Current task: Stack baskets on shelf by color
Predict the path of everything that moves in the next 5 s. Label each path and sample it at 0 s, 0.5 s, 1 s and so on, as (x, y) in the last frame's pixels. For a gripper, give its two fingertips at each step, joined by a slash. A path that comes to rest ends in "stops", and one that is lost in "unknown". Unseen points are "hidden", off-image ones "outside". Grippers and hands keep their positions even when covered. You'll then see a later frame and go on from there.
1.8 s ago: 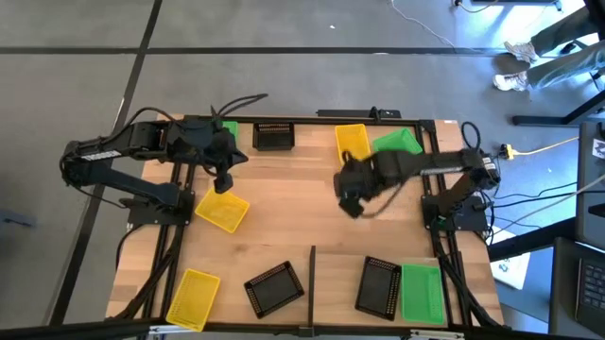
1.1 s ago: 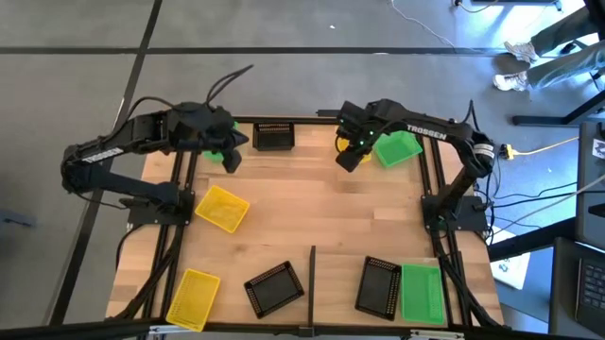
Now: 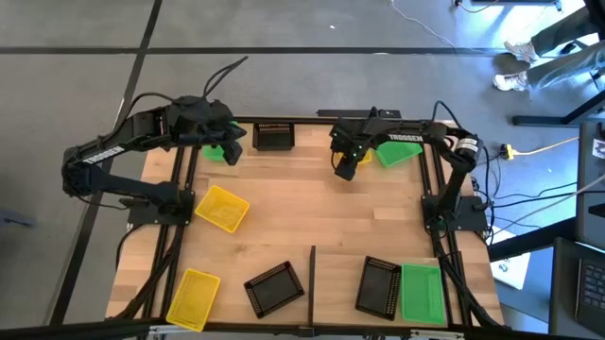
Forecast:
yellow plastic basket: (353, 144) (354, 148) (353, 160) (352, 193) (349, 230) (344, 256) (341, 268) (340, 271) (337, 276) stops
robot's left gripper: (247, 132)/(247, 132) (247, 132)/(247, 132) (247, 132)/(247, 132) (247, 132)/(247, 132) (251, 148)/(251, 148) stops
robot's right gripper: (345, 166)/(348, 161) (344, 162)/(345, 162) (333, 171)/(333, 171) (335, 210)/(335, 210) (335, 253)/(335, 253) (325, 276)/(325, 276) (326, 291)/(326, 291) (323, 296)/(324, 293) (321, 301)/(322, 297) (322, 299)/(323, 295) (320, 267)/(321, 263)

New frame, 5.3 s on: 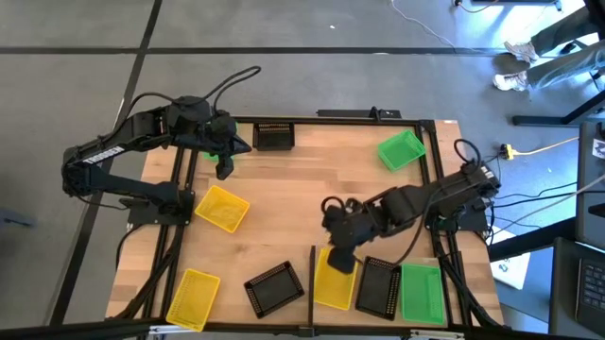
green plastic basket: (401, 150) (401, 150) (401, 150) (401, 150) (401, 150) (401, 150) (401, 150) (401, 150) (400, 151) (393, 150) (385, 149)
robot's right gripper: (331, 243)/(332, 239) (348, 194)/(350, 190) (361, 158)/(362, 154) (358, 151)/(359, 148) (371, 158)/(373, 156) (384, 155)/(387, 154) (387, 157)/(390, 156) (386, 158)/(389, 158) (386, 164)/(389, 163) (385, 163)/(386, 163) (378, 163)/(378, 163)

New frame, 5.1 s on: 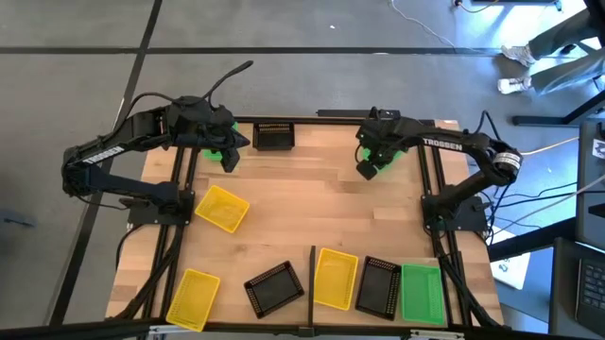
green plastic basket: (384, 149) (380, 154) (386, 184) (406, 224) (427, 263) (424, 280) (420, 281) (419, 283) stops
robot's left gripper: (250, 142)/(250, 142) (250, 142)/(250, 142) (250, 141)/(250, 141) (251, 148)/(251, 148) (251, 146)/(251, 146) (250, 140)/(250, 140) (249, 139)/(249, 139) (249, 139)/(249, 139) (249, 139)/(249, 139) (249, 138)/(249, 138) (243, 124)/(243, 124)
robot's right gripper: (375, 164)/(375, 164) (371, 175)/(371, 175) (383, 210)/(383, 210) (403, 246)/(403, 246) (436, 288)/(436, 288) (440, 305)/(440, 305) (432, 303)/(432, 303) (432, 306)/(432, 300) (426, 301)/(426, 297) (391, 267)/(391, 266) (375, 223)/(375, 223)

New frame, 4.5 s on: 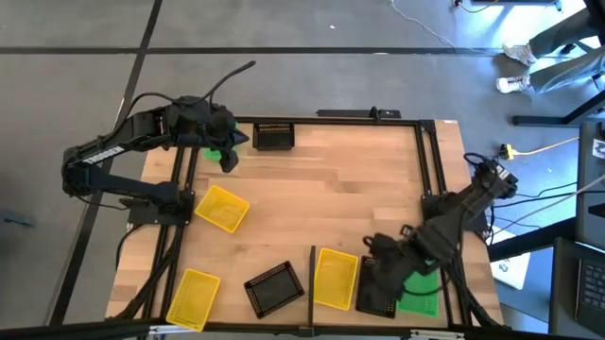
robot's left gripper: (249, 138)/(249, 138) (243, 124)/(243, 124) (247, 116)/(247, 116) (255, 123)/(257, 124) (260, 123)/(262, 124) (260, 123)/(263, 125) (264, 130)/(264, 134) (270, 145)/(269, 148) (270, 145)/(269, 149) stops
robot's right gripper: (391, 267)/(391, 266) (375, 223)/(375, 223) (369, 174)/(369, 174) (365, 165)/(365, 165) (365, 165)/(365, 165) (365, 165)/(365, 165) (359, 169)/(359, 169) (351, 168)/(351, 168) stops

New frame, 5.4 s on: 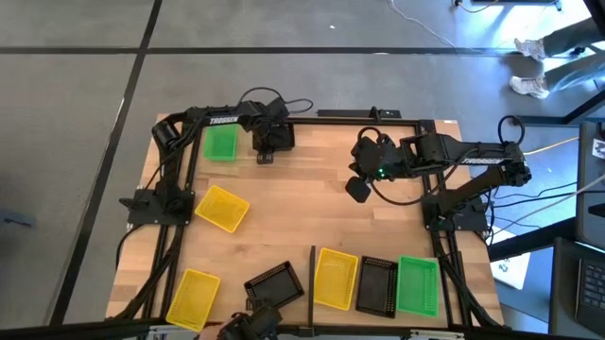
black plastic basket: (273, 136) (274, 140) (283, 149) (300, 170) (311, 179) (314, 180) (315, 181) (316, 182) (311, 192) stops
robot's left gripper: (273, 150)/(273, 153) (271, 156)/(271, 156) (277, 161)/(277, 161) (288, 178)/(288, 178) (301, 184)/(301, 184) (302, 184)/(302, 184) (303, 188)/(303, 188) (304, 188)/(302, 190) (300, 198)/(299, 200) (298, 199)/(297, 201) (299, 185)/(298, 187)

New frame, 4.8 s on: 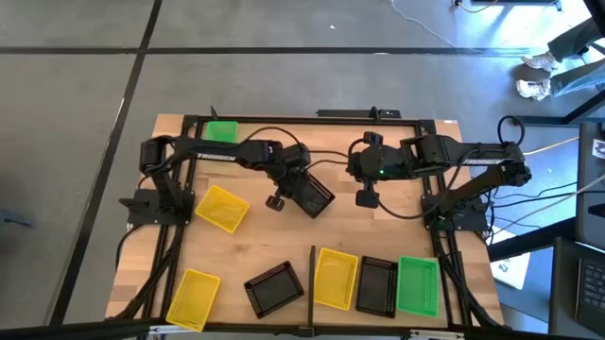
robot's left gripper: (299, 194)/(298, 196) (295, 171)/(294, 173) (285, 148)/(286, 150) (277, 139)/(278, 142) stops
robot's right gripper: (347, 171)/(347, 171) (347, 183)/(347, 183) (342, 186)/(342, 186) (330, 192)/(329, 187) (328, 210)/(325, 205) (326, 212)/(324, 208) (321, 206)/(319, 201) stops

